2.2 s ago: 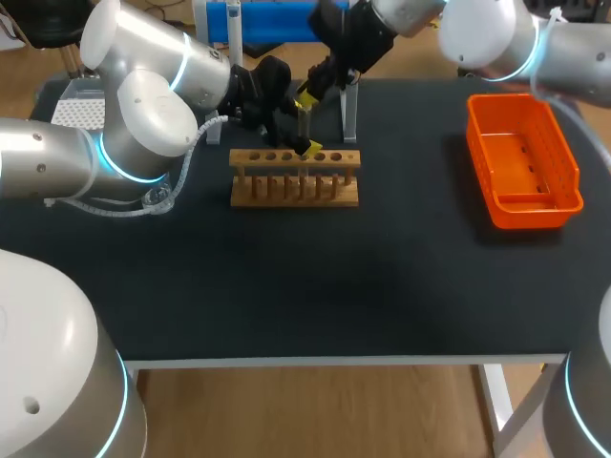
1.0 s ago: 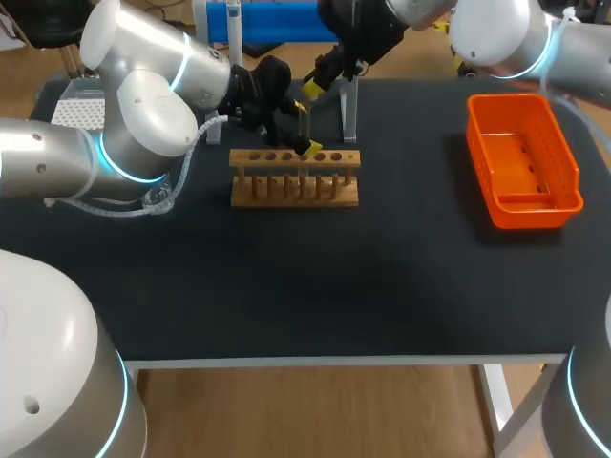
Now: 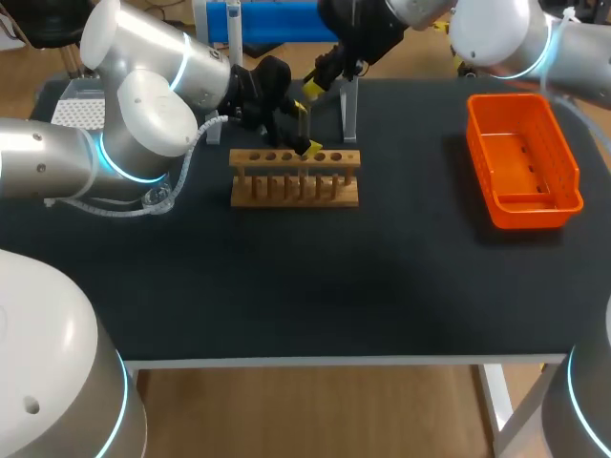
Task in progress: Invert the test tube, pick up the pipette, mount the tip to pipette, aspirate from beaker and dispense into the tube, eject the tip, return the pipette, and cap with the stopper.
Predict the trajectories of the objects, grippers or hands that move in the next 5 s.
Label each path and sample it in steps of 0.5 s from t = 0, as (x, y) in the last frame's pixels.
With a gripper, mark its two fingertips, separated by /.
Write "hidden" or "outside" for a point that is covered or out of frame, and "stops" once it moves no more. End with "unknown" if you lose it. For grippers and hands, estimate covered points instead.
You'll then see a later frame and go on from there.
robot's right gripper: (302, 93)/(303, 87) (303, 94)/(303, 89) (301, 100)/(302, 95) (294, 99)/(295, 93) (295, 101)/(296, 96) (296, 107)/(297, 102) (296, 106)/(297, 100) (299, 101)/(300, 95) (298, 99)/(299, 92) (296, 98)/(297, 93) (295, 103)/(296, 97)

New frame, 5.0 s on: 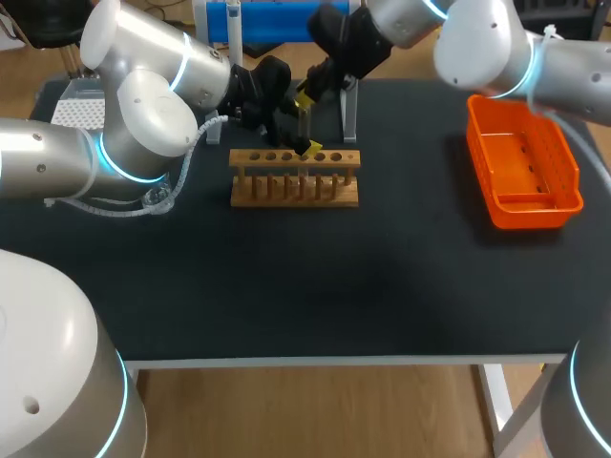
robot's right gripper: (295, 103)/(296, 97) (295, 105)/(296, 99) (297, 121)/(301, 105) (304, 121)/(313, 90) (319, 113)/(325, 82) (319, 105)/(319, 86) (312, 90)/(312, 90) (301, 87)/(301, 87) (295, 90)/(295, 90) (295, 95)/(295, 95) (296, 98)/(296, 98)

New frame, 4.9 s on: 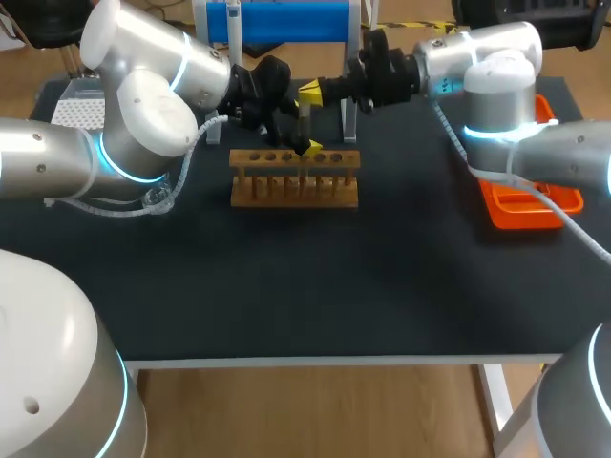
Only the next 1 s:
robot's right gripper: (296, 98)/(296, 98) (298, 94)/(298, 94) (318, 103)/(314, 82)

